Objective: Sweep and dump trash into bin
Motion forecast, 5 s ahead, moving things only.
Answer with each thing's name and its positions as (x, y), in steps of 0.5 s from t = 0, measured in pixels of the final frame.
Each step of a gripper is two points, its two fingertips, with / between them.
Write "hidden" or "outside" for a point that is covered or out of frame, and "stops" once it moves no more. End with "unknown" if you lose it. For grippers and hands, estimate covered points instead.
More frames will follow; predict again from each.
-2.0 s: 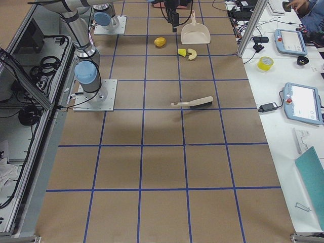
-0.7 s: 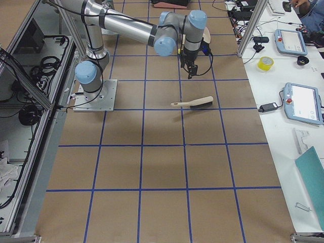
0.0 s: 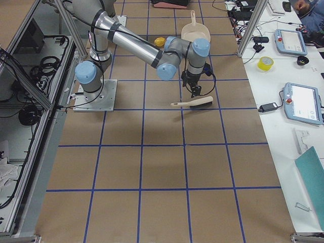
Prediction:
cream hand brush with black bristles: (195, 103) (195, 101) (195, 99) (195, 97) (196, 88) (196, 77) (196, 72) (196, 68) (194, 65) (186, 60) (183, 53)
beige dustpan: (195, 32) (195, 32) (195, 32) (195, 32) (195, 32) (195, 32) (197, 31) (195, 31) (192, 31) (190, 31) (189, 32)
robot's left gripper: outside outside/(179, 2) (190, 1)/(184, 6) (196, 8)/(187, 11) (199, 14)/(189, 16) (198, 17)/(189, 18) (195, 19)/(191, 20) (194, 19)/(191, 19) (189, 19)/(185, 19) stops
robot's right gripper: (184, 87)/(192, 97) (176, 99)/(184, 108) (175, 103)/(180, 109) (177, 104)/(180, 107) (179, 91)/(181, 94) (179, 79)/(180, 82) (178, 73)/(180, 76) (180, 70)/(181, 73) (176, 64)/(177, 66) (169, 56)/(169, 58) (165, 51)/(165, 53)

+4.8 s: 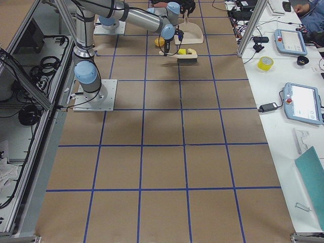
cream hand brush with black bristles: (182, 57) (185, 49) (188, 41) (190, 39) (191, 39) (192, 40) (192, 45) (192, 49) (189, 53) (184, 53) (184, 46)
yellow and green sponge piece: (182, 52) (183, 47) (184, 43) (185, 43) (187, 45) (188, 47) (188, 48) (188, 49) (186, 51) (185, 51) hidden
pale curved peel piece: (192, 53) hidden hidden hidden hidden hidden hidden hidden (197, 39) (197, 39) hidden
robot's right gripper: (165, 54)/(165, 56) (166, 46)/(166, 48) (171, 36)/(171, 39) (173, 30)/(173, 33) (176, 32)/(176, 34) (176, 37)/(176, 39) (176, 42)/(177, 45) (177, 48)/(178, 50) (173, 51)/(173, 53) (166, 49)/(166, 51) (167, 45)/(166, 48)

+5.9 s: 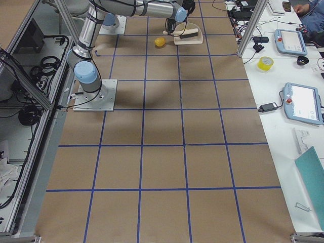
cream hand brush with black bristles: (184, 33) (185, 31) (177, 34) (169, 38) (161, 41) (153, 45) (160, 39) (167, 32) (169, 32) (174, 38) (183, 57)
beige dustpan: (189, 32) (189, 32) (186, 30) (181, 29) (173, 28) (165, 28) (165, 28) (165, 28) (165, 28) (167, 25) (172, 15)
yellow and green sponge piece: hidden (185, 31) (183, 29) (178, 28) (170, 27) (163, 26) (163, 26) (164, 25) (164, 25) (165, 22) (170, 14)
pale curved peel piece: hidden (191, 34) (189, 33) (184, 31) (177, 30) (169, 29) (169, 29) (170, 29) (170, 29) (171, 26) (175, 16)
orange-yellow lumpy food item: (160, 42) (160, 42) (160, 42) (160, 42) (160, 42) (160, 42) (159, 36) (157, 30) (157, 30) (159, 27) (163, 17)
robot's left gripper: (187, 19)/(183, 19) (187, 19)/(183, 19) (187, 18)/(183, 18) (181, 14)/(177, 14) (170, 14)/(167, 13) (168, 14)/(165, 13) stops
robot's right gripper: (168, 33)/(169, 35) (168, 31)/(169, 33) (164, 31)/(164, 33) (144, 35)/(144, 37) (133, 36)/(131, 38) (136, 36)/(135, 38) (144, 33)/(144, 35) (150, 27)/(150, 30) (149, 26)/(149, 29) (160, 32)/(159, 34) (175, 50)/(175, 53)

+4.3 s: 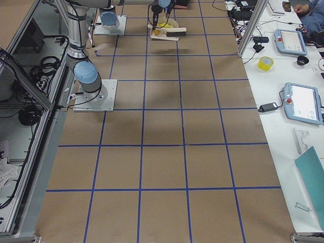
cream hand brush with black bristles: (171, 31) (180, 51) (189, 70) (196, 87) (196, 98) (196, 99) stops
beige dustpan: (165, 28) (170, 18) (175, 9) (179, 2) hidden hidden hidden hidden hidden hidden hidden
yellow and green sponge piece: (164, 25) (168, 16) (173, 8) (177, 1) hidden hidden hidden hidden hidden hidden hidden
pale curved peel piece: (170, 29) (174, 19) (178, 9) (181, 2) hidden hidden hidden hidden hidden hidden hidden
orange-yellow lumpy food item: (157, 30) (162, 20) (166, 10) (170, 2) hidden hidden hidden hidden hidden hidden hidden
robot's left gripper: (168, 14)/(165, 13) (169, 12)/(165, 12) (170, 5)/(166, 6) outside outside outside outside outside outside outside outside
robot's right gripper: (154, 28)/(154, 30) (171, 43)/(171, 45) (178, 66)/(179, 69) (177, 86)/(178, 89) (177, 96)/(177, 99) (177, 98)/(177, 101) (178, 96)/(179, 103) (185, 83)/(187, 94) (182, 52)/(184, 63) (178, 34)/(178, 44) (176, 31)/(176, 41)

